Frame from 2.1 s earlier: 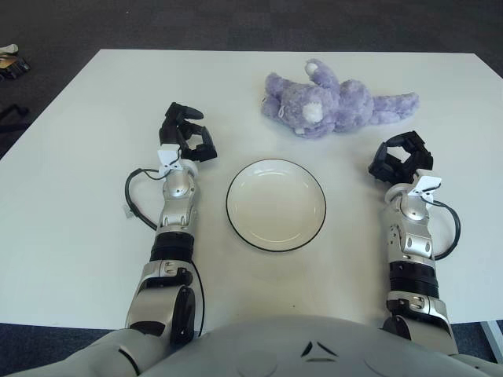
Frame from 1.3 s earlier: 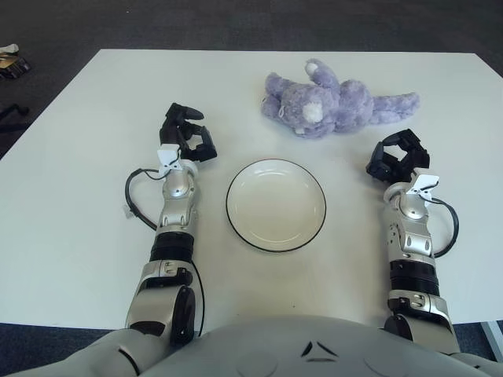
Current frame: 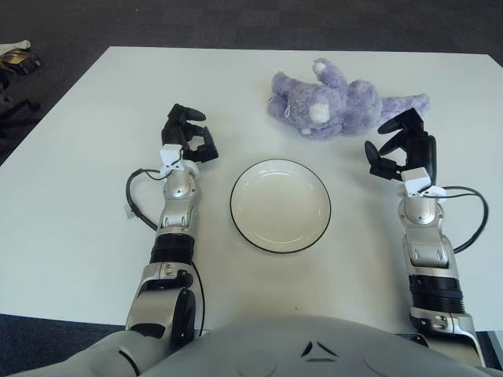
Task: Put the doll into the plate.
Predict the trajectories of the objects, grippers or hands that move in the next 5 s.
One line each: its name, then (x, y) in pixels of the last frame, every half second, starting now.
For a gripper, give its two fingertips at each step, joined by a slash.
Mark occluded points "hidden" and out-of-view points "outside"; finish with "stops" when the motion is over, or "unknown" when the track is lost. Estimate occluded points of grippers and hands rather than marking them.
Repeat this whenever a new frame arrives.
right gripper: (367, 142)/(379, 131) (362, 146)/(382, 119) (362, 145)/(387, 100) (366, 135)/(387, 80) (365, 128)/(382, 69) (363, 126)/(371, 66) (361, 125)/(359, 65) (358, 123)/(349, 64) (354, 119)/(344, 62) stops

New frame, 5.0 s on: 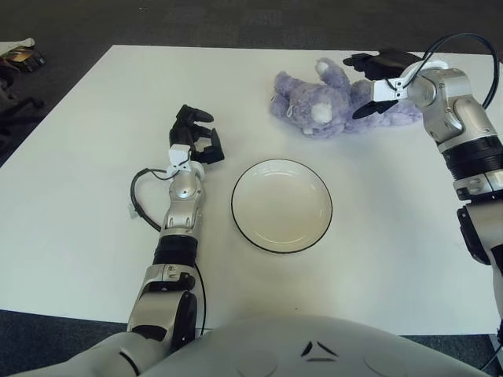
right gripper: (353, 116)/(343, 61) (354, 115)/(343, 63) (350, 118)/(342, 69) (346, 122)/(341, 72) (344, 123)/(340, 73) (341, 124)/(339, 74) (339, 128)/(339, 79) (338, 129)/(342, 83) (338, 129)/(343, 84) (342, 129)/(345, 84) (346, 128)/(347, 83)

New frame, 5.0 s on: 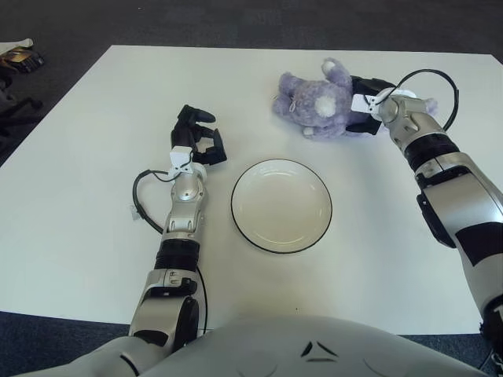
purple plush rabbit doll: (343, 104) (346, 105) (350, 104) (351, 104) (353, 103) (353, 101) (349, 96) (342, 91) (338, 88) (330, 91) (321, 95)
right gripper: (346, 128)/(347, 83) (348, 126)/(350, 83) (350, 123)/(356, 83) (350, 122)/(358, 83) (351, 121)/(360, 83) (352, 119)/(362, 81) (353, 116)/(364, 77) (353, 112)/(365, 70) (357, 111)/(365, 65) (353, 114)/(359, 64) (347, 118)/(351, 64)

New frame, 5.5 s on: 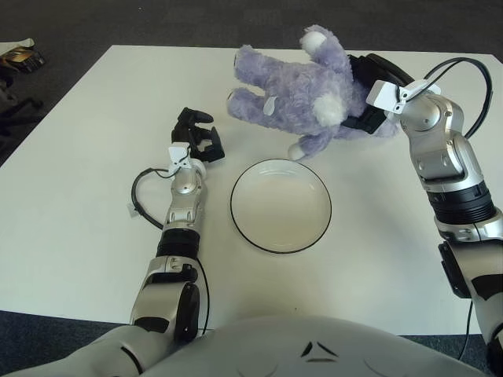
purple plush rabbit doll: (312, 98) (301, 105) (292, 114) (289, 117) (286, 114) (279, 113) (274, 115) (270, 117) (267, 119) (266, 124) (266, 130)
left gripper: (213, 128)/(213, 120) (212, 128)/(212, 120) (213, 129)/(212, 120) (213, 129)/(211, 118) (212, 127)/(207, 116) (207, 130)/(198, 117) (202, 132)/(191, 118) (198, 135)/(183, 118) (194, 137)/(180, 119) (190, 137)/(179, 119) (186, 135)/(178, 120)
right gripper: (341, 122)/(343, 64) (340, 128)/(336, 68) (338, 137)/(329, 76) (337, 140)/(324, 79) (329, 140)/(321, 80) (324, 140)/(316, 79) (318, 142)/(312, 81) (313, 145)/(307, 84) (311, 146)/(304, 85) (312, 148)/(303, 87) (316, 150)/(301, 90)

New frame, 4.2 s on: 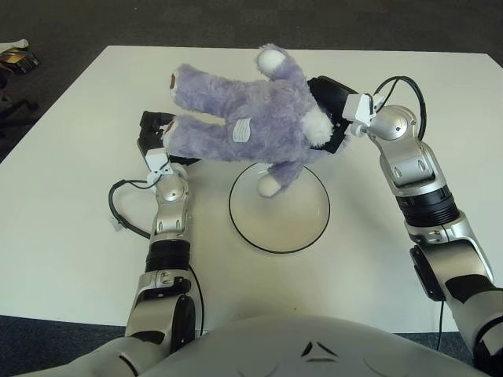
purple plush rabbit doll: (266, 120) (266, 126) (266, 132) (269, 135) (270, 134) (272, 144) (273, 156) stops
left gripper: (192, 138)/(179, 119) (188, 136)/(178, 120) (185, 134)/(177, 120) stops
right gripper: (310, 147)/(303, 86) (314, 149)/(302, 88) (317, 150)/(301, 91) (318, 151)/(300, 93) (311, 155)/(296, 94) (306, 153)/(287, 102) (307, 152)/(279, 110) (314, 147)/(282, 108) (321, 142)/(288, 104) (329, 136)/(293, 100) (332, 124)/(297, 90)

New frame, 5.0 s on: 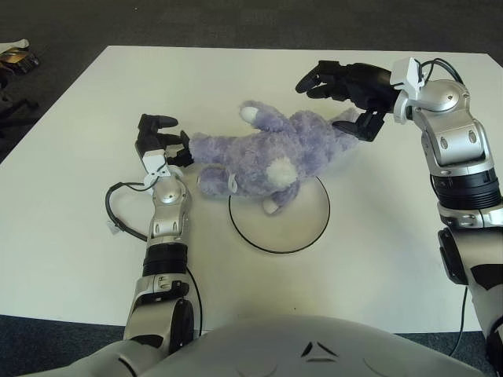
left gripper: (182, 131)/(178, 122) (182, 131)/(178, 122) (182, 131)/(178, 122) (182, 132)/(177, 122) (183, 133)/(179, 123) (187, 136)/(185, 125) (188, 143)/(192, 128) (187, 146)/(199, 120) (178, 154)/(200, 115) (168, 164)/(197, 110) (174, 162)/(208, 111)
right gripper: (332, 124)/(297, 90) (335, 122)/(299, 91) (340, 128)/(304, 97) (339, 139)/(301, 109) (337, 147)/(298, 117) (336, 149)/(298, 121) stops

